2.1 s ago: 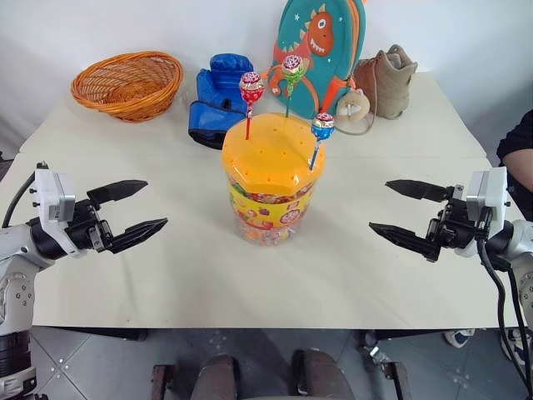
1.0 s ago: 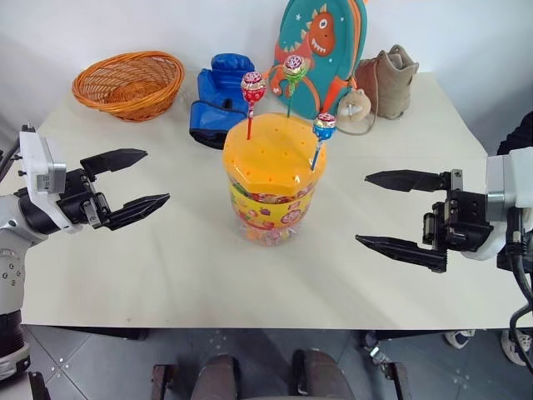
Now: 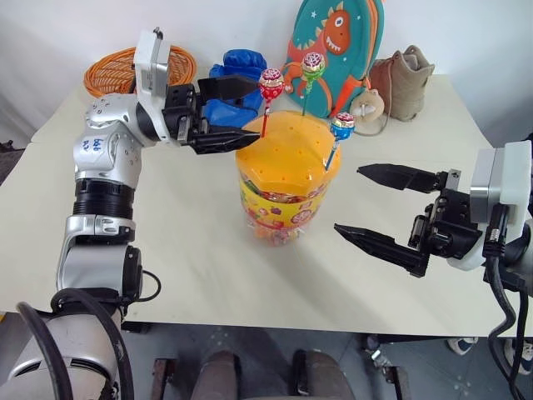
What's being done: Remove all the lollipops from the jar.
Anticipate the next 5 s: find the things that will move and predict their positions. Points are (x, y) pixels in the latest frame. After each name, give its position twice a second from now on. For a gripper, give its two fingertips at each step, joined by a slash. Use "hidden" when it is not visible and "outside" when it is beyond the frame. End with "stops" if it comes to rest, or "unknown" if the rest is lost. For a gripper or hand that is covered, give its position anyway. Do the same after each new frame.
red lollipop: (269, 97) (270, 85) (271, 69) (236, 48) (157, 120) (169, 207) (162, 224) (168, 223) (170, 223) (166, 224) (165, 225)
blue lollipop: (339, 137) (334, 136) (328, 135) (322, 135) (322, 135) (322, 135) (321, 135) (321, 135) (321, 135) (316, 134) (314, 132)
green lollipop: (311, 78) (310, 77) (310, 75) (307, 75) (307, 76) (307, 76) (306, 75) (306, 75) (305, 75) (300, 73) (300, 72)
left gripper: (259, 84)/(261, 135) (267, 77)/(272, 112) (273, 76)/(278, 92) (243, 57)/(247, 64) (163, 128)/(167, 132) (175, 209)/(178, 212) (178, 224)/(187, 227) (193, 160)/(202, 192) (213, 105)/(217, 165) (189, 123)/(185, 177) (130, 149)/(136, 194)
right gripper: (356, 170)/(334, 225) (366, 161)/(340, 216) (373, 149)/(344, 204) (360, 164)/(342, 225) (326, 198)/(330, 261) (320, 200)/(326, 253) (327, 202)/(331, 254) (355, 179)/(351, 230) (370, 155)/(358, 205) (336, 134)/(322, 188) (308, 122)/(294, 164)

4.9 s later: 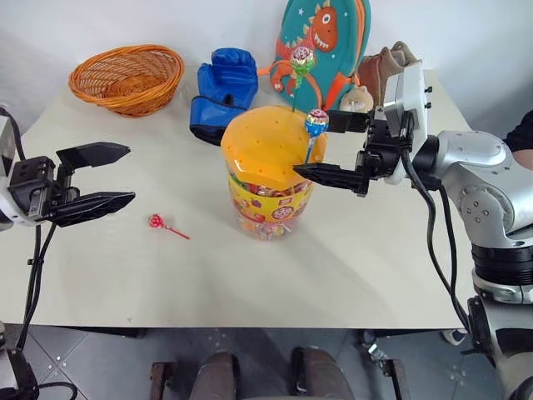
red lollipop: (165, 225) (165, 225) (167, 225) (162, 227) (166, 225) (166, 227) (161, 228) (154, 230) stops
blue lollipop: (314, 133) (316, 128) (372, 112) (403, 195) (360, 198) (357, 186) (353, 184) (347, 182) stops
green lollipop: (300, 72) (301, 71) (303, 70) (290, 69) (300, 69) (297, 69) (291, 67) (281, 66) (280, 39) (279, 12) (355, 136)
left gripper: (131, 149)/(136, 194) (127, 148)/(135, 194) (173, 171)/(174, 223) (205, 211)/(199, 264) (201, 223)/(198, 273) (198, 210)/(199, 260) (160, 157)/(168, 205) (127, 117)/(141, 165) (123, 117)/(138, 167) (120, 118)/(135, 170) (185, 178)/(190, 228)
right gripper: (310, 118)/(293, 168) (299, 139)/(297, 148) (355, 124)/(353, 130) (392, 201)/(391, 205) (372, 217)/(361, 233) (377, 180)/(360, 207) (333, 121)/(316, 149) (288, 67)/(272, 97) (277, 39)/(268, 57) (266, 11)/(263, 17) (346, 136)/(343, 140)

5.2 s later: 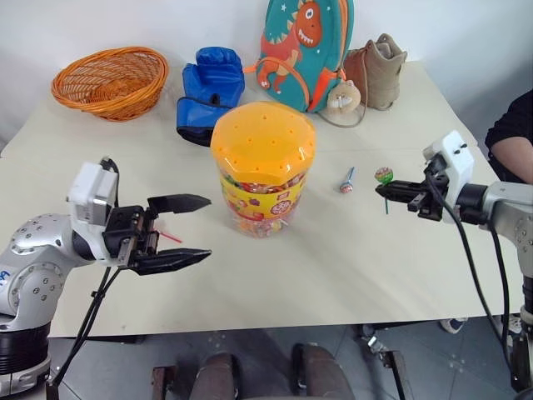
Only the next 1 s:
green lollipop: (385, 186) (375, 211) (366, 228)
left gripper: (212, 202)/(212, 252) (205, 217)/(207, 265) (182, 220)/(187, 268)
right gripper: (378, 186)/(375, 190) (380, 203)/(366, 214) (385, 202)/(362, 219)

